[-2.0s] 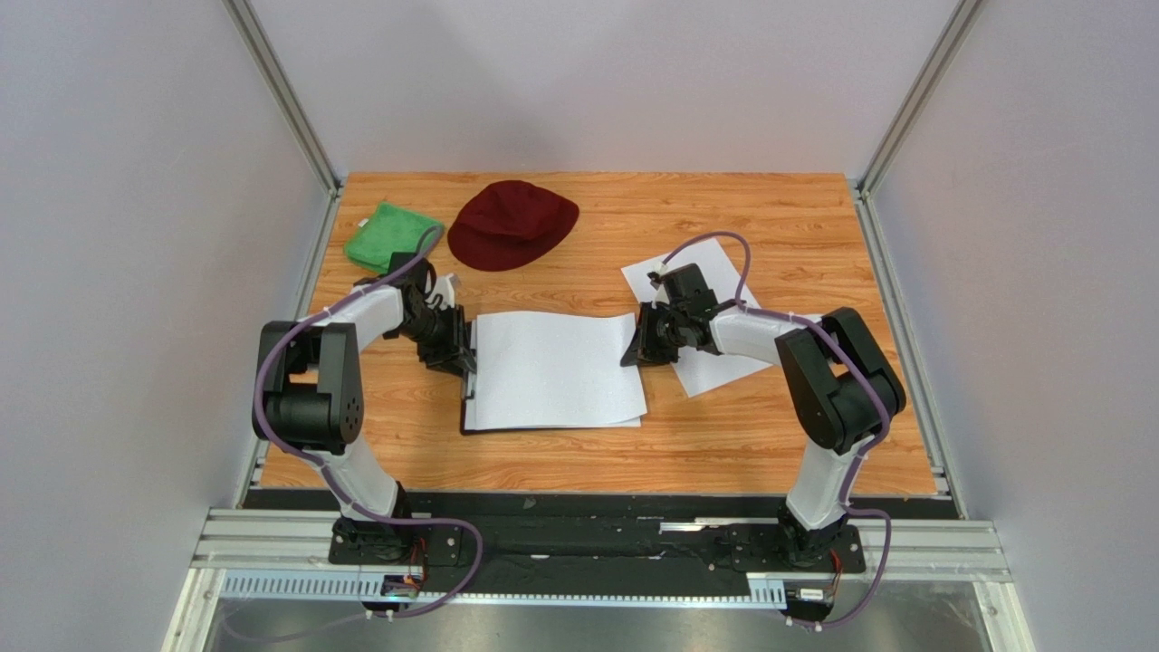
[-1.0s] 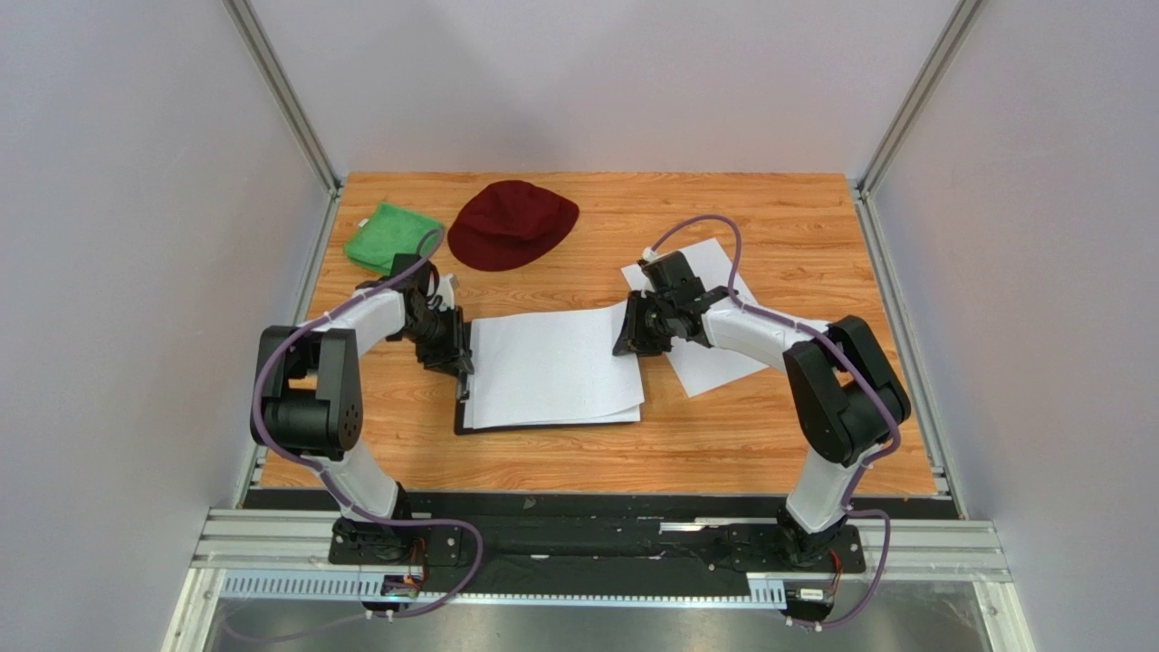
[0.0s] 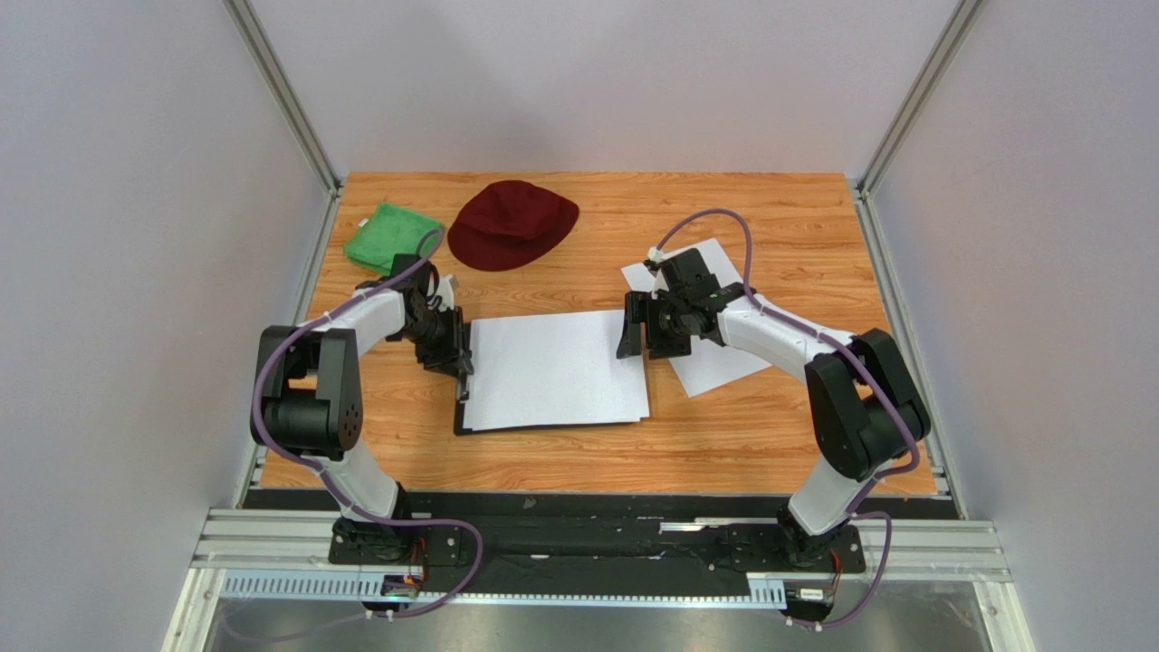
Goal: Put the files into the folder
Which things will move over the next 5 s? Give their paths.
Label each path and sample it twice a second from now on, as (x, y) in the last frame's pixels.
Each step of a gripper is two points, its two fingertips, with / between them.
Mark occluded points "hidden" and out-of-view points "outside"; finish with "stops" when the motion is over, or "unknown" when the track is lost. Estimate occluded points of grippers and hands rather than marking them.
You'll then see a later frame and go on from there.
robot's right gripper: (619, 355)/(649, 356) (612, 363)/(636, 364) (624, 359)/(632, 359) (623, 355)/(630, 355) (616, 355)/(625, 356) (601, 354)/(626, 355) (608, 347)/(646, 344) (609, 335)/(645, 331) (513, 367)/(517, 366) (510, 375)/(511, 374) (504, 374)/(505, 374)

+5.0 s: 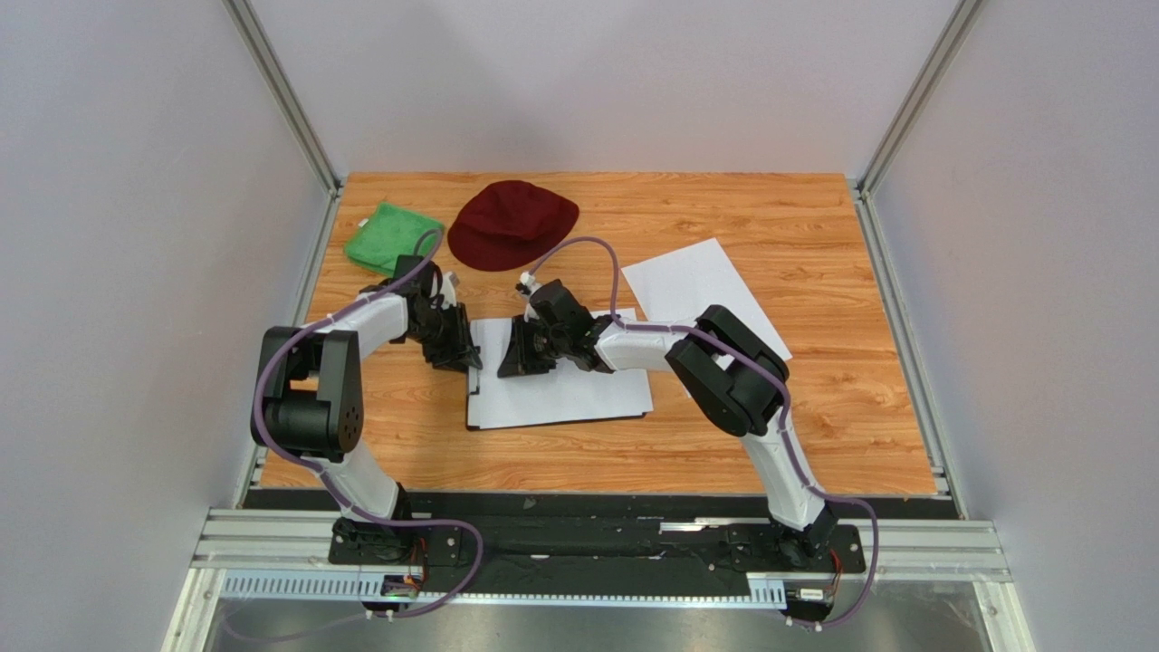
robot's right gripper: (501, 374)/(502, 374) (494, 373)/(495, 373) (492, 368)/(511, 368) (604, 323)/(648, 317) (617, 350)/(661, 339) (605, 365)/(647, 353) (606, 370)/(648, 358) (605, 369)/(648, 357) (609, 362)/(653, 349) (601, 364)/(644, 352) (596, 371)/(638, 362)

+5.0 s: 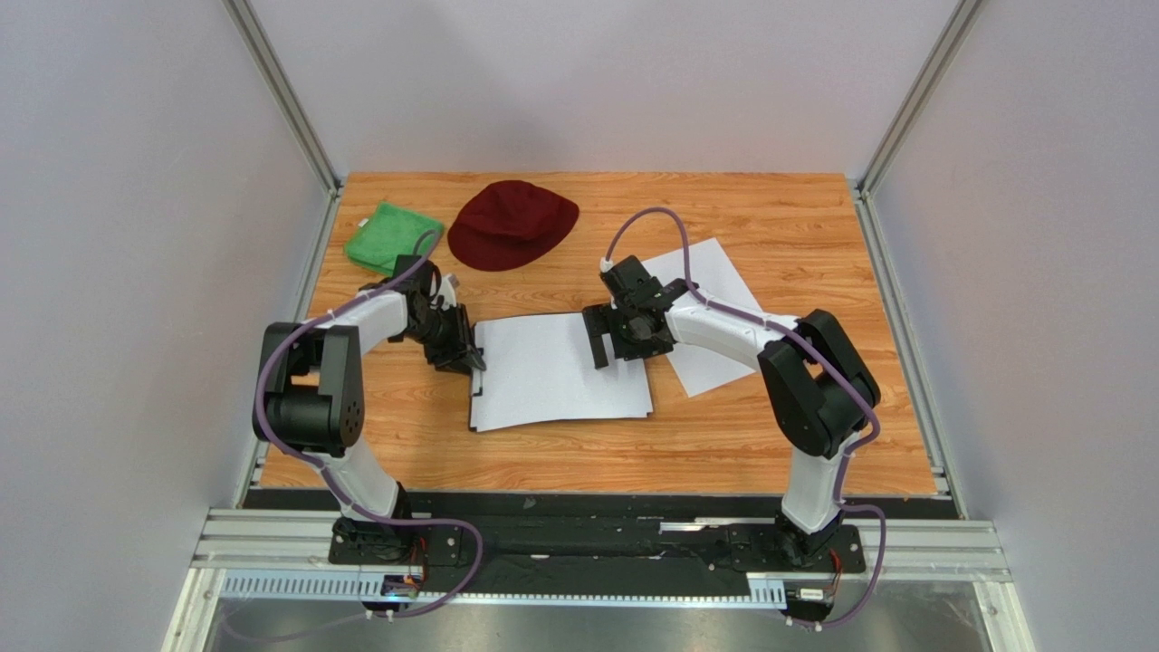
black clipboard folder: (560, 369) (529, 378) stops
white paper sheet: (563, 369) (533, 378) stops
robot's left gripper: (475, 370)/(484, 367) (435, 366)/(476, 356) (446, 301)/(493, 298) (655, 282)/(672, 285) (664, 292)/(682, 285) (668, 300)/(686, 291) (670, 304)/(688, 294) stops
robot's right gripper: (598, 366)/(641, 357) (576, 375)/(619, 364) (606, 330)/(653, 322) (754, 350)/(791, 380) (740, 342)/(770, 373) (719, 336)/(749, 368) (687, 324)/(713, 355) (685, 307)/(709, 332) (693, 288)/(708, 318) (708, 289)/(713, 322) (693, 270)/(704, 296)

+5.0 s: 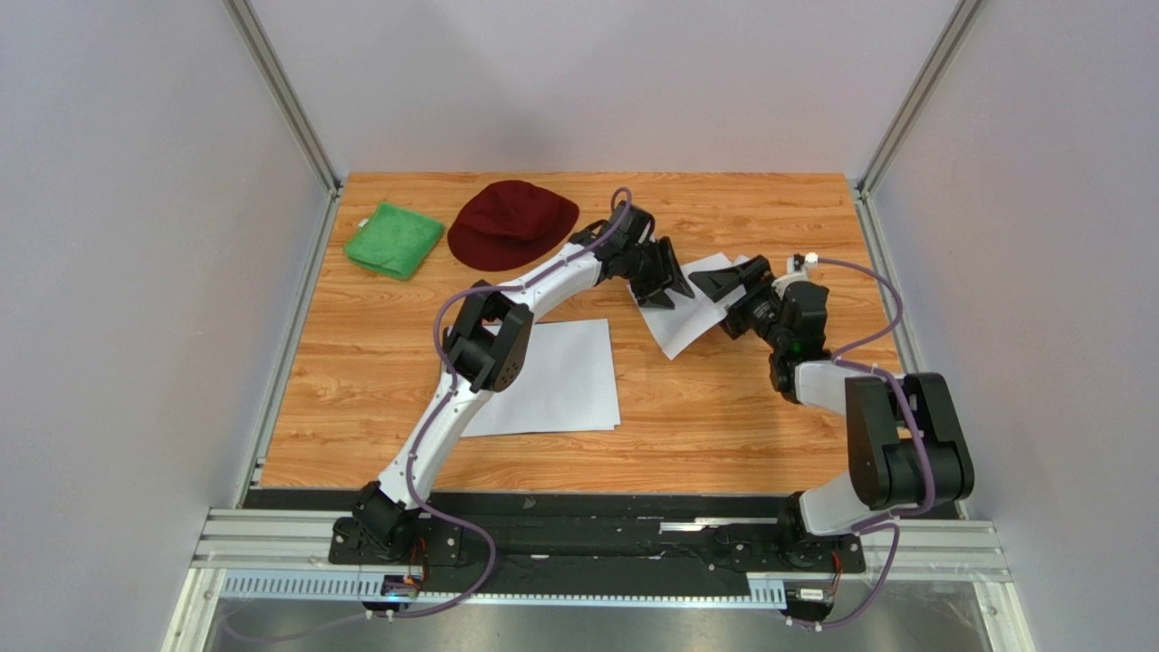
white paper sheet: (692, 302) (699, 310) (706, 321) (729, 303) (603, 292) (531, 348) (537, 369) (536, 372) (533, 375) (536, 379) (546, 375)
robot's left gripper: (675, 307)/(693, 297) (675, 307)/(697, 295) (675, 307)/(698, 295) (633, 264)/(668, 257) (352, 295)/(400, 273) (399, 351)/(438, 337) (423, 361)/(454, 356) (431, 373)/(455, 373) (448, 374)/(452, 374) (459, 370)/(459, 370) (445, 367)/(469, 366)
robot's right gripper: (693, 273)/(704, 298) (713, 310)/(722, 325) (724, 328)/(731, 339) (743, 286)/(743, 286) (539, 311)/(539, 311) (584, 354)/(584, 354) (594, 356)/(594, 356) (590, 351)/(590, 351) (587, 356)/(587, 356) (590, 365)/(591, 365) (605, 359)/(605, 359)

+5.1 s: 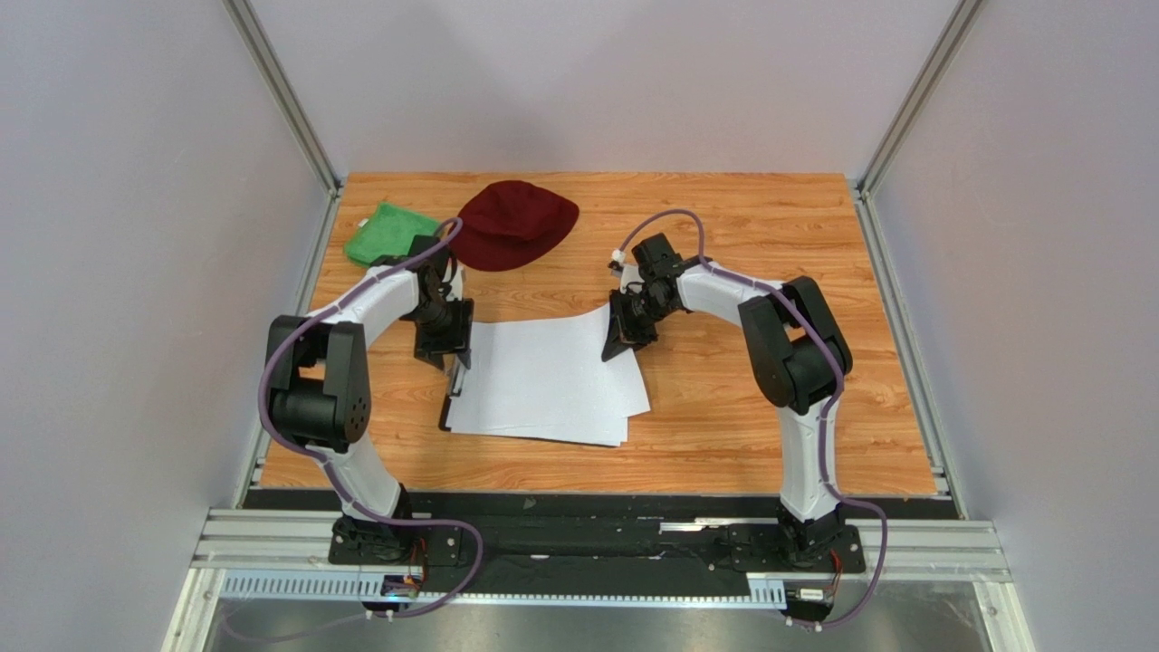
robot's left gripper: (445, 367)/(469, 365) (448, 365)/(474, 365) (450, 371)/(468, 371) (453, 373)/(467, 372) (455, 383)/(473, 379) (459, 386)/(469, 384) (468, 385)/(468, 385) stops

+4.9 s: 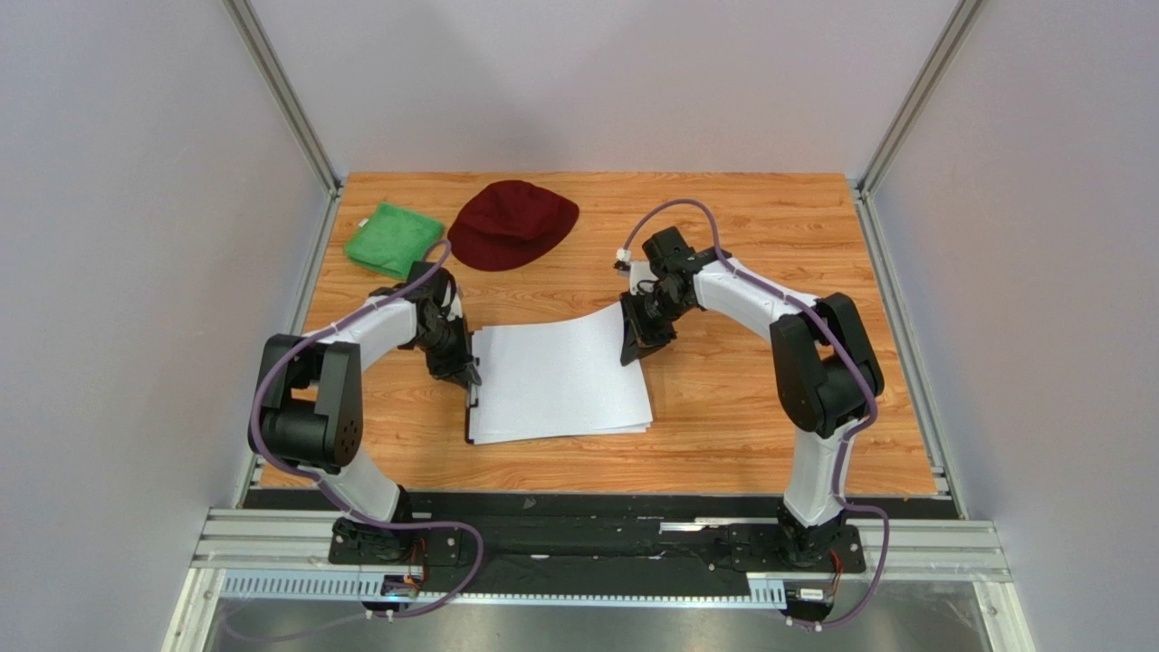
black clipboard folder: (556, 379) (556, 379) (556, 379) (556, 376) (556, 375) (556, 375) (558, 368) (542, 370) (536, 371) (536, 371) (513, 377)
white paper sheet: (560, 379) (560, 379) (560, 379) (560, 376) (560, 375) (560, 375) (561, 368) (545, 373) (538, 375) (538, 375) (514, 380)
white paper sheet: (563, 373) (561, 373) (554, 371) (557, 371) (558, 373) (558, 373) (559, 366) (544, 371) (538, 373) (538, 373) (514, 379)
robot's left gripper: (475, 382)/(475, 382) (476, 381)/(476, 381) (477, 381)/(477, 381) (460, 383)/(488, 375) (439, 348)/(481, 340) (499, 375)/(516, 371) (514, 365)/(528, 361) (510, 344)/(529, 339) (505, 339)/(533, 330) (488, 300)/(522, 296) (487, 308)/(520, 304)
robot's right gripper: (625, 361)/(625, 361) (620, 361)/(620, 361) (610, 360)/(610, 360) (603, 360)/(621, 358) (615, 331)/(644, 325) (629, 355)/(645, 354) (605, 368)/(610, 367) (548, 443)/(553, 441) (513, 420)/(531, 415) (593, 369)/(628, 361) (524, 413)/(556, 404)

